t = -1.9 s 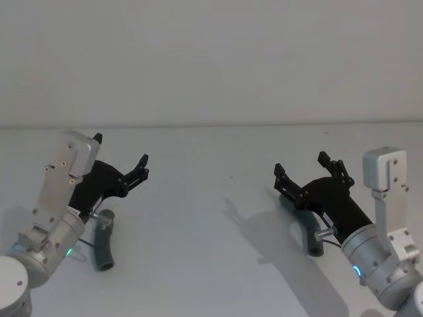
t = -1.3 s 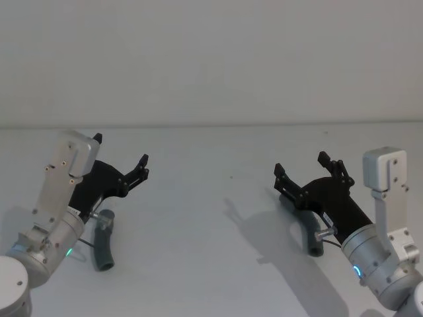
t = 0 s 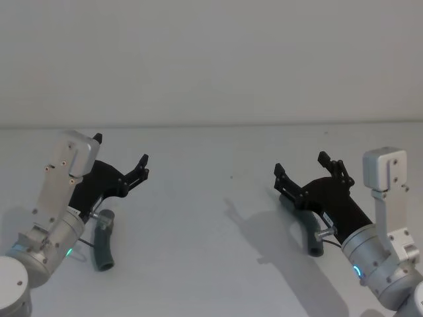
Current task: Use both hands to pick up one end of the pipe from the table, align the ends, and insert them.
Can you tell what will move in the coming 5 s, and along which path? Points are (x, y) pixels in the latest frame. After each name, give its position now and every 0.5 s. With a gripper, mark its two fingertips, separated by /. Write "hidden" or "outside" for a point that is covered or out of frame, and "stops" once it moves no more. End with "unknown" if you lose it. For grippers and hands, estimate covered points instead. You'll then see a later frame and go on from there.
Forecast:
left gripper: (98, 135)/(145, 156) (99, 135)/(146, 156) (99, 135)/(146, 156) (99, 135)/(146, 156) (99, 147)/(145, 164) (97, 162)/(142, 178) (90, 178)/(137, 192) (83, 190)/(130, 199) (75, 201)/(124, 206) (71, 210)/(120, 213) (73, 214)/(123, 218)

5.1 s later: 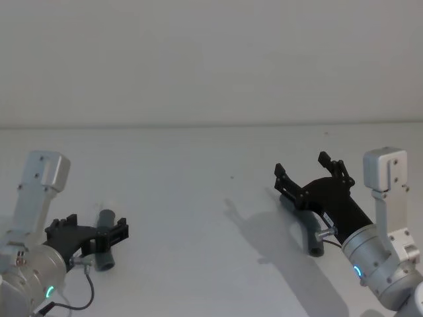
left gripper: (73, 215)/(123, 219) (72, 219)/(121, 222) (70, 222)/(120, 223) (73, 221)/(123, 223) (80, 218)/(128, 220) (85, 217)/(133, 218) (89, 218)/(136, 217) (91, 218)/(138, 218) (92, 219)/(138, 219) (94, 222)/(136, 221) (98, 225)/(132, 224)

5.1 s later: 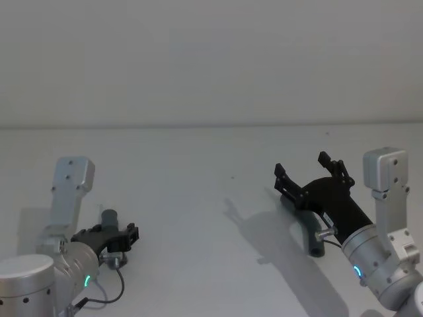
left gripper: (98, 225)/(131, 225) (102, 227)/(129, 225) (106, 227)/(127, 226) stops
right gripper: (278, 164)/(322, 153) (278, 164)/(322, 153) (278, 164)/(322, 153) (278, 164)/(322, 153) (281, 163)/(324, 150) (283, 161)/(327, 148) (289, 166)/(333, 152) (300, 181)/(342, 166) (299, 194)/(339, 178) (298, 204)/(337, 187) (299, 213)/(337, 193)

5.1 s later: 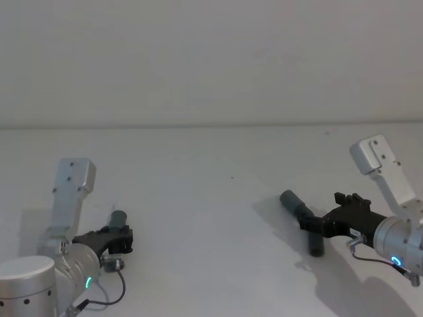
gray hose with white connector: (116, 238) (116, 238) (116, 238) (116, 238) (116, 238) (116, 238) (116, 238) (118, 224) (123, 205) (133, 198) (147, 209)
gray hose with socket end: (305, 221) (305, 221) (305, 221) (305, 221) (305, 221) (305, 221) (305, 222) (306, 218) (305, 211) (300, 214) (296, 229)
left gripper: (108, 228)/(125, 227) (108, 228)/(125, 227) (108, 228)/(125, 227) (108, 228)/(125, 227) (108, 228)/(125, 227) (108, 228)/(125, 227) (108, 228)/(125, 227) (111, 214)/(128, 214) (117, 194)/(133, 198) (129, 187)/(145, 194) (148, 196)/(162, 208)
right gripper: (299, 215)/(337, 194) (296, 218)/(334, 199) (293, 220)/(331, 204) (291, 222)/(328, 208) (291, 223)/(325, 211) (298, 222)/(318, 214) (304, 222)/(313, 216) (307, 218)/(314, 212) (305, 211)/(312, 205) (302, 216)/(308, 208) (301, 233)/(306, 223)

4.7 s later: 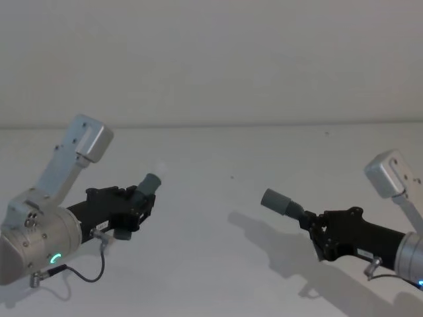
gray hose with white connector: (138, 200) (153, 215) (171, 231) (187, 246) (192, 255) (190, 261) (189, 265) (189, 267) (194, 270) (194, 271) (190, 277)
gray hose with socket end: (298, 219) (295, 236) (294, 242) (290, 246) (290, 250) (291, 255) (291, 259) (291, 260) (291, 258) (293, 264) (297, 275)
left gripper: (136, 188)/(151, 197) (155, 201)/(169, 215) (176, 217)/(187, 234) (192, 232)/(201, 252) (198, 241)/(204, 262) (195, 247)/(201, 268) (195, 251)/(200, 272) (195, 254)/(200, 275) (199, 256)/(204, 277) (200, 258)/(205, 279) (196, 262)/(202, 284)
right gripper: (301, 223)/(307, 213) (301, 240)/(305, 229) (299, 248)/(303, 236) (295, 253)/(299, 240) (295, 258)/(299, 244) (297, 263)/(300, 249) (298, 266)/(301, 252) (299, 267)/(302, 254) (299, 265)/(301, 251) (300, 273)/(302, 259) (305, 283)/(307, 269)

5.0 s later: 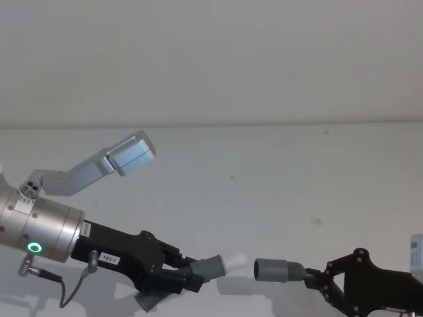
gray hose with white connector: (190, 277) (191, 279) (192, 282) (193, 283) (194, 284) (195, 284) (196, 286) (196, 289) (197, 294) (196, 298) (195, 300)
gray hose with socket end: (297, 275) (297, 278) (297, 280) (296, 280) (295, 279) (293, 278) (295, 276) (295, 278) (293, 285) (295, 291) (296, 295)
left gripper: (196, 262)/(202, 284) (197, 265)/(203, 286) (198, 267)/(204, 289) (199, 268)/(205, 290) (200, 269)/(206, 291) (201, 269)/(207, 292) (202, 271)/(208, 294) (202, 274)/(208, 296) (202, 279)/(208, 301) (202, 283)/(208, 305) (202, 285)/(208, 307)
right gripper: (305, 283)/(307, 269) (306, 285)/(308, 271) (306, 287)/(308, 273) (306, 286)/(307, 272) (304, 285)/(305, 271) (302, 284)/(303, 269) (303, 282)/(304, 268) (303, 284)/(304, 270) (303, 292)/(303, 278) (304, 299)/(305, 284) (305, 303)/(306, 288)

